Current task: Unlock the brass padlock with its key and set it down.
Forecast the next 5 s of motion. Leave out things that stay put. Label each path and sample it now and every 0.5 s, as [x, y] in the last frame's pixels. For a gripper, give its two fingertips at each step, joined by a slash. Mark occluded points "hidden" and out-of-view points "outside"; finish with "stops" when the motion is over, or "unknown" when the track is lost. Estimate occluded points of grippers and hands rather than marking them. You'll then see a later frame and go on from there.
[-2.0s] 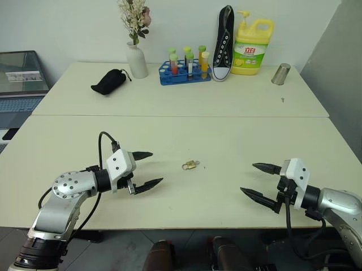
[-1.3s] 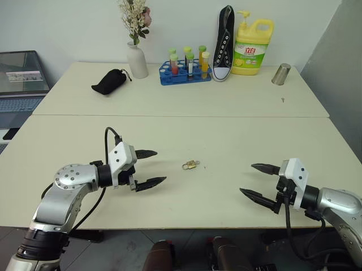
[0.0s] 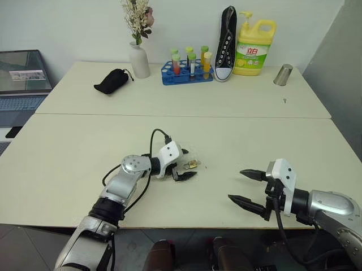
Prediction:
brass padlock: [189, 165] [189, 165] [193, 161] [197, 154] [197, 152] [196, 153] [195, 153] [192, 152] [191, 153] stops
small silver key: [197, 163] [198, 164] [202, 160] [206, 154] [207, 152] [206, 153] [204, 153] [202, 152] [201, 153] stops
left gripper: [189, 152]/[197, 172] [193, 158]/[197, 170] [199, 157]/[199, 165] [204, 150]/[203, 158] [204, 147]/[203, 156] [203, 148]/[202, 156] [201, 148]/[201, 157] [198, 147]/[198, 155] [197, 149]/[197, 157] stops
right gripper: [239, 172]/[228, 195] [240, 165]/[227, 188] [238, 160]/[224, 182] [224, 152]/[213, 173] [215, 149]/[207, 167] [208, 151]/[205, 160] [203, 152]/[202, 156] [200, 152]/[199, 155] [200, 150]/[199, 153] [205, 142]/[200, 151] [204, 145]/[194, 160]

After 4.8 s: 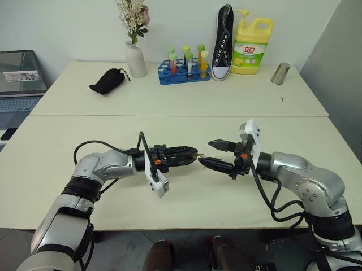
left gripper: [197, 150]/[196, 159] [197, 150]/[196, 158] [197, 149]/[198, 160] [197, 147]/[198, 160] [193, 143]/[192, 153] [192, 146]/[187, 150] [192, 145]/[190, 147] [194, 145]/[192, 147] [196, 145]/[194, 147] [198, 142]/[196, 145] [199, 139]/[197, 141]
right gripper: [208, 143]/[198, 159] [197, 148]/[189, 162] [193, 150]/[188, 158] [191, 151]/[189, 154] [197, 148]/[196, 153] [198, 149]/[196, 154] [199, 151]/[197, 156] stops

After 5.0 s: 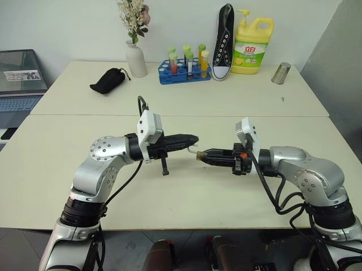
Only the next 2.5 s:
brass padlock: [197, 153] [197, 157] [195, 164] [196, 170] stops
left gripper: [199, 138]/[197, 141] [183, 145]/[181, 147] [174, 154]/[172, 172] [172, 159]/[170, 191] [174, 156]/[176, 186] [173, 156]/[175, 185]
right gripper: [200, 154]/[199, 158] [199, 158]/[198, 162] [197, 165]/[195, 169] [196, 171]/[194, 175] [216, 167]/[205, 179] [232, 172]/[223, 198]

